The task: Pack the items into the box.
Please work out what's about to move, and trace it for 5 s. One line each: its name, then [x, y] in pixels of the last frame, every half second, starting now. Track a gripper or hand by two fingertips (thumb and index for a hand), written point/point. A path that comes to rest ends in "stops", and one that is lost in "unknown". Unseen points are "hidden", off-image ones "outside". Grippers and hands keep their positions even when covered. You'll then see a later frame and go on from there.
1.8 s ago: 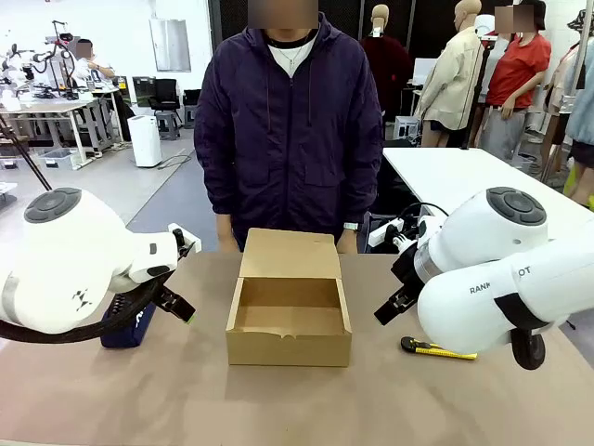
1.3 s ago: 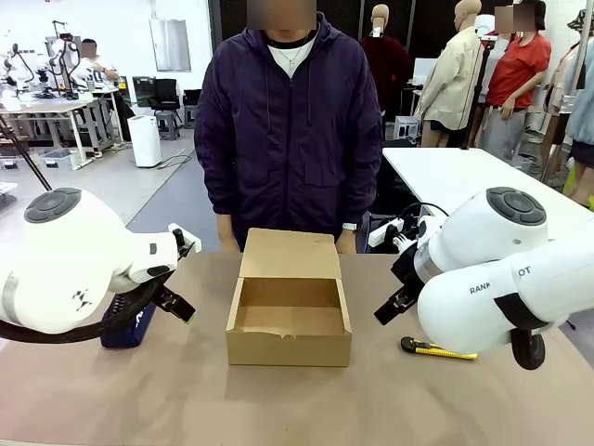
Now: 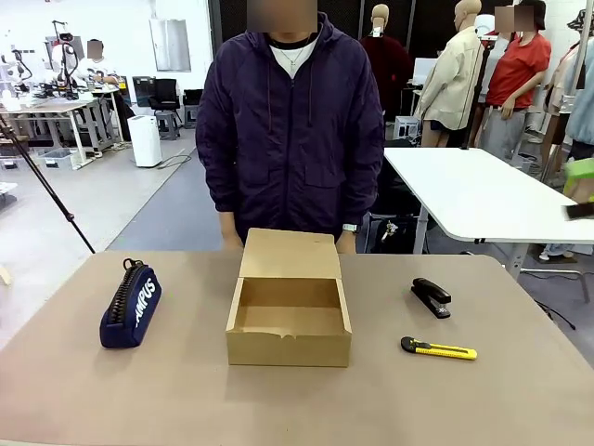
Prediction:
hand on the left: [242, 251]/[236, 261] [257, 232]/[251, 240] [198, 209]/[174, 215] [176, 218]/[148, 229] [168, 236]/[141, 254] [190, 227]/[174, 240] [234, 246]/[226, 256] [245, 252]/[239, 262] stops
robot's left gripper: outside outside outside outside outside [6, 195]/outside [92, 219]/[41, 235] [95, 219]/[45, 234] [134, 255]/[86, 260] [151, 283]/[110, 284] [153, 306]/[114, 308]
robot's right gripper: [558, 215]/[562, 175] outside outside stops

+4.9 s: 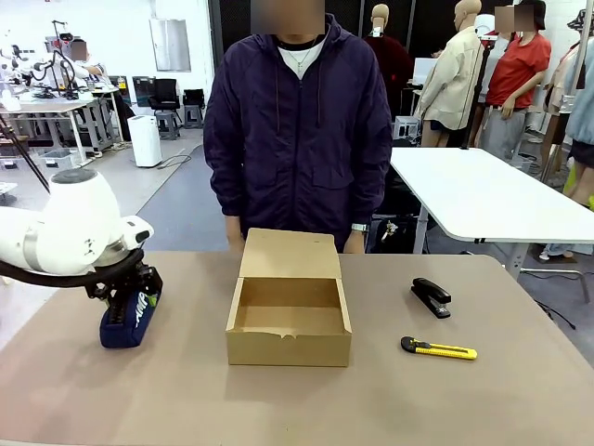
navy CAMPUS pencil case: [131, 306] [131, 306] [131, 306] [129, 307] [99, 286] [51, 251] [39, 247] [92, 197] [232, 164] [284, 211] [282, 225]
robot's left gripper: [151, 302]/[112, 304] [154, 305]/[115, 308] [147, 306]/[123, 308] [136, 307]/[130, 308] [129, 304]/[125, 305] [74, 250]/[69, 251] [52, 241]/[47, 242] [82, 211]/[78, 211] [239, 165]/[236, 163] [305, 217]/[305, 215] [287, 230]/[287, 227]

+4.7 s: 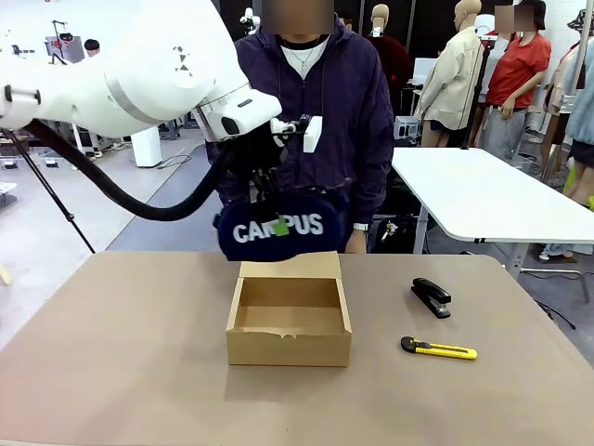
navy CAMPUS pencil case: [280, 224] [283, 226] [291, 268] [294, 285] [296, 302] [297, 315] [299, 322] [300, 329] stops
robot's left gripper: [289, 230]/[290, 227] [291, 231]/[292, 229] [296, 268]/[296, 266] [302, 297]/[303, 295] [300, 318]/[301, 316] [300, 320]/[301, 318] [300, 323]/[302, 318] [297, 314]/[302, 298] [295, 308]/[300, 287] [287, 264]/[285, 256] [147, 239]/[139, 256]

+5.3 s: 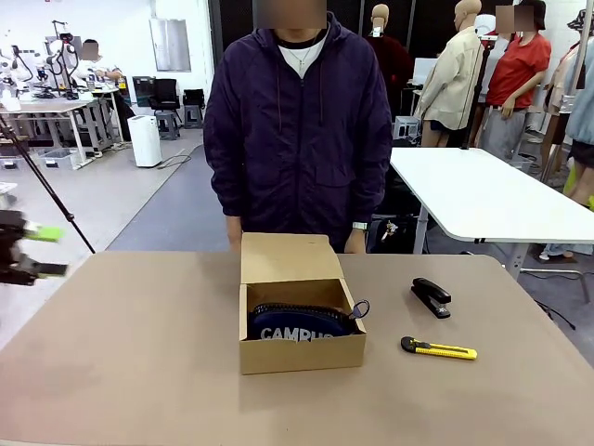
hand on the left: [244, 252]/[239, 262] [243, 252]/[238, 262] [242, 252]/[236, 262] [238, 252]/[231, 263] [225, 252]/[220, 264] [221, 254]/[215, 266] [224, 254]/[218, 266] [236, 253]/[230, 265] [240, 253]/[234, 264] stops
hand on the right: [345, 255]/[351, 266] [344, 255]/[350, 266] [347, 234]/[348, 241] [384, 233]/[411, 243] [384, 245]/[415, 262] [382, 245]/[413, 261] [379, 242]/[405, 257] [360, 240]/[364, 254] [353, 257]/[358, 268] [347, 257]/[353, 269] [347, 257]/[353, 269]
robot's left gripper: [57, 238]/[65, 270] [41, 232]/[56, 265] stops
robot's right gripper: outside outside outside outside outside outside [547, 220]/[510, 207] [512, 230]/[475, 240] [517, 227]/[480, 238] [463, 252]/[433, 263] [455, 278]/[423, 287]

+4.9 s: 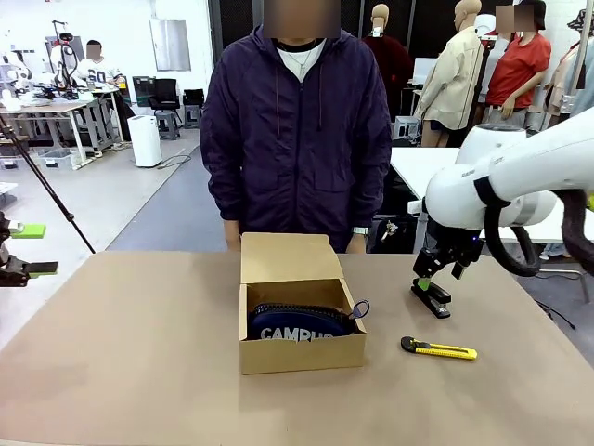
black stapler: [432, 297] [432, 297] [432, 297] [432, 297] [432, 297] [434, 296] [459, 278] [481, 269] [501, 262] [454, 223] [328, 205]
robot's right gripper: [455, 276]/[424, 284] [450, 288]/[418, 294] [447, 293]/[415, 299] [445, 294]/[415, 299] [441, 292]/[426, 295] [439, 292]/[428, 294] [452, 282]/[440, 284] [528, 272]/[513, 274] [524, 274]/[511, 276] [461, 219]/[451, 225] [322, 198]/[318, 208]

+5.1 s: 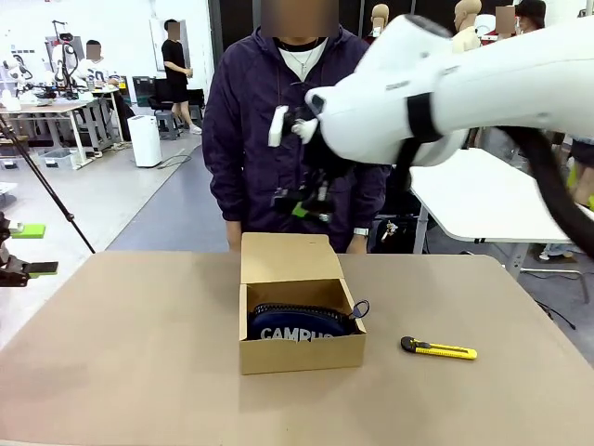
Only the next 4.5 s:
black stapler: [303, 205] [281, 258] [301, 286] [305, 300] [304, 309] [301, 314] stops
robot's right gripper: [303, 201]/[300, 212] [277, 259]/[279, 269] [300, 282]/[300, 292] [301, 300]/[301, 310] [301, 299]/[300, 313] [302, 286]/[301, 314] [310, 262]/[308, 290] [378, 214]/[369, 230] [534, 241]/[512, 225] outside/[590, 239]

